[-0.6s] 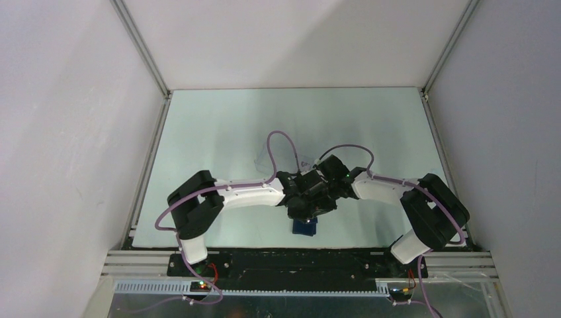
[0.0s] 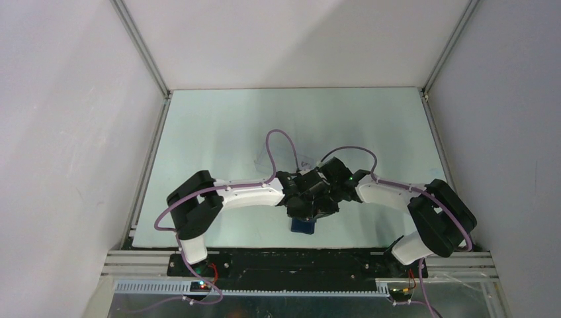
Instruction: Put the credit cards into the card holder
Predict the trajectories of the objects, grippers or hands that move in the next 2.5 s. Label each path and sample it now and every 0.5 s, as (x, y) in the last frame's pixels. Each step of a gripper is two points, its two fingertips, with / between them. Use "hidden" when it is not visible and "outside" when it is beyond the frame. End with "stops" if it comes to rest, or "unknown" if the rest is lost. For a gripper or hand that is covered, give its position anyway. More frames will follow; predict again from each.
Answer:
robot's left gripper: (304, 218)/(304, 218) (303, 218)/(303, 218) (302, 221)/(302, 221) (300, 217)/(301, 217) (283, 204)/(302, 201) (259, 185)/(279, 177)

